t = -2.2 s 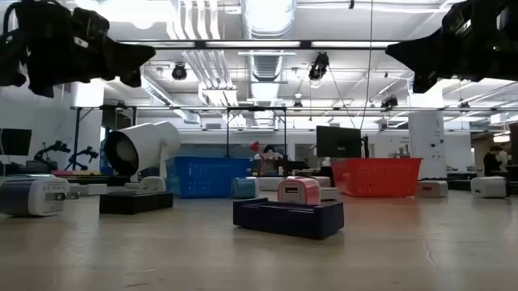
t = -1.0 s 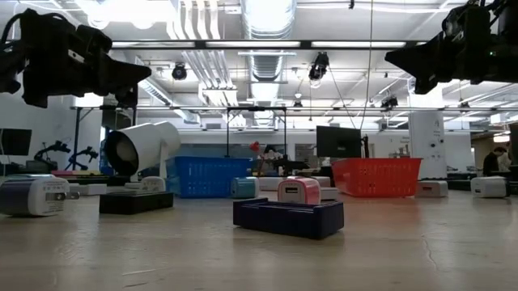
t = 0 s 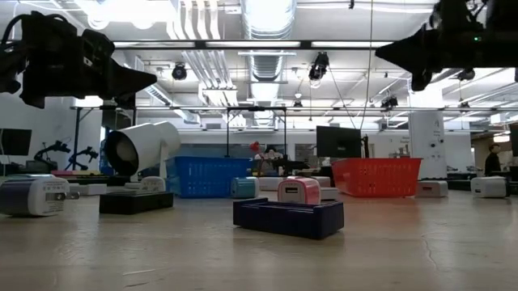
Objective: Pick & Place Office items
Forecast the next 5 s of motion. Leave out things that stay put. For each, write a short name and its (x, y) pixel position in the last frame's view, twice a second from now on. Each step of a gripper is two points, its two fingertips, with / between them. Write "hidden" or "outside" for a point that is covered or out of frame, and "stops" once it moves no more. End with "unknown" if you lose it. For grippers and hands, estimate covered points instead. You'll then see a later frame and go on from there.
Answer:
flat teal stick: hidden hidden hidden hidden hidden hidden hidden (442, 189) (436, 177) (398, 115) (358, 46)
robot's right gripper: (374, 53)/(374, 53) (388, 59)/(388, 59) (432, 70)/(432, 70) (440, 86)/(440, 86) (429, 131)/(420, 129) (435, 161)/(412, 158) (443, 182)/(416, 179) (447, 196)/(423, 194) (434, 183)/(421, 181) (363, 108)/(358, 108) (357, 22)/(356, 29)

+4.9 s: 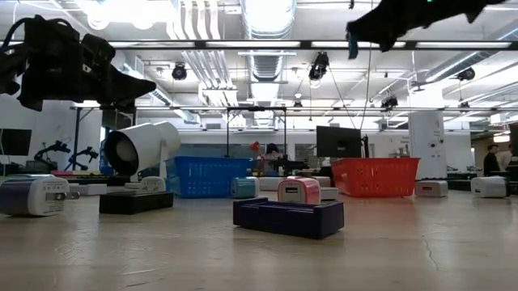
flat teal stick: (353, 44) (378, 51) (393, 63) (393, 82) (393, 85) (387, 73) (360, 112) (359, 146) (368, 164) hidden hidden
robot's left gripper: (156, 87)/(156, 87) (157, 89)/(156, 88) (159, 96)/(159, 96) stops
robot's right gripper: (350, 27)/(348, 34) (379, 33)/(376, 40) (395, 45)/(393, 52) (392, 68)/(390, 73) (392, 70)/(390, 74) (384, 58)/(383, 65) (350, 104)/(353, 105) (345, 144)/(347, 141) (356, 161)/(354, 157) (355, 178)/(352, 174) (356, 160)/(352, 157)

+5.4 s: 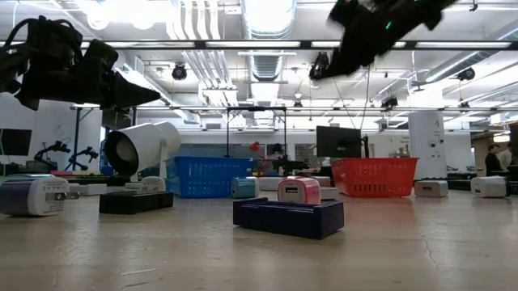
robot's left gripper: (161, 97)/(160, 96) (161, 97)/(160, 96) (160, 97)/(160, 97) (160, 97)/(159, 96) (162, 83)/(162, 83) (123, 85)/(123, 83) (56, 137)/(62, 132) (22, 158)/(42, 148) (20, 181)/(42, 172) (19, 196)/(36, 192) (27, 196)/(34, 195)
robot's right gripper: (316, 73)/(313, 77) (355, 35)/(355, 35) (382, 25)/(382, 25) (389, 29)/(389, 29) (389, 30)/(389, 30) (389, 29)/(389, 29) stops

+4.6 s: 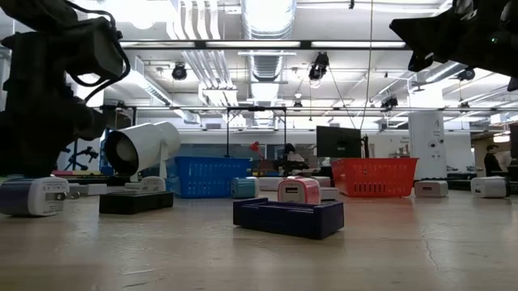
teal USB charger: (31, 188) (32, 188) (114, 99) (157, 57) (150, 66) (144, 75) (146, 61) (153, 54) (158, 64) (160, 68) (161, 73)
robot's left gripper: (19, 197)/(35, 194) (25, 196)/(31, 194) (137, 107)/(135, 96) (165, 45)/(160, 33) (151, 66)/(146, 56) (149, 82)/(145, 74) (154, 63)/(152, 54) (162, 62)/(161, 54) (165, 72)/(165, 64) (166, 75)/(166, 67) (167, 80)/(167, 73)

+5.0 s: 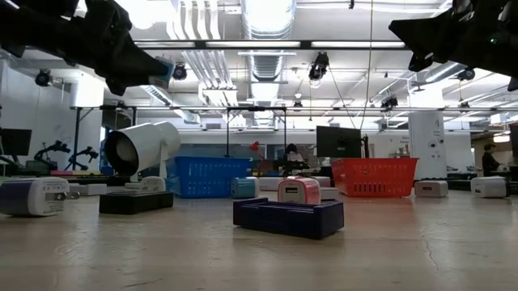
teal USB charger: (161, 73) (161, 72) (169, 91) (191, 140) hidden hidden hidden hidden hidden hidden hidden
robot's left gripper: (167, 80)/(167, 73) (168, 80)/(167, 72) (174, 80)/(177, 75) (203, 142)/(204, 141) (206, 184)/(207, 185) (205, 185)/(207, 186) (202, 141)/(201, 139) (191, 44)/(191, 44) (173, 50)/(173, 50) (179, 65)/(179, 65) (169, 73)/(169, 73)
robot's right gripper: (388, 26)/(388, 26) (388, 26)/(388, 26) (388, 26)/(388, 26) (388, 26)/(388, 26) (388, 26)/(388, 26) (388, 26)/(388, 26) (388, 26)/(388, 26) (384, 34)/(384, 34) (383, 35)/(383, 35) (377, 37)/(377, 37) (358, 41)/(358, 41)

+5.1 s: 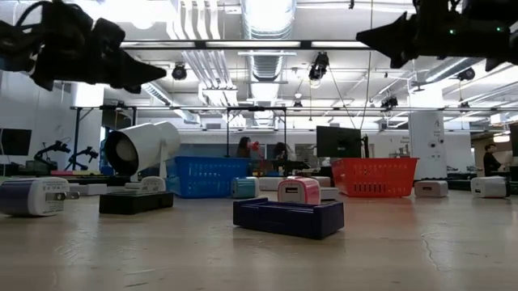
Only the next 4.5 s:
flat white block: (319, 194) (319, 194) (319, 194) (319, 194) (319, 194) (319, 194) (319, 194) (317, 194) (314, 194) (298, 159)
robot's left gripper: (166, 73)/(166, 73) (162, 76)/(162, 76) (163, 78)/(163, 78) (163, 77)/(163, 77) (163, 78)/(163, 77) (163, 78)/(163, 78) (162, 83)/(162, 83) stops
robot's right gripper: (355, 37)/(355, 37) (336, 45)/(336, 45) (328, 52)/(328, 52) (327, 56)/(327, 56) (325, 67)/(325, 67) (310, 99)/(304, 102) (309, 152)/(292, 154) (325, 172)/(302, 174) (323, 201)/(302, 197) (308, 169)/(296, 170)

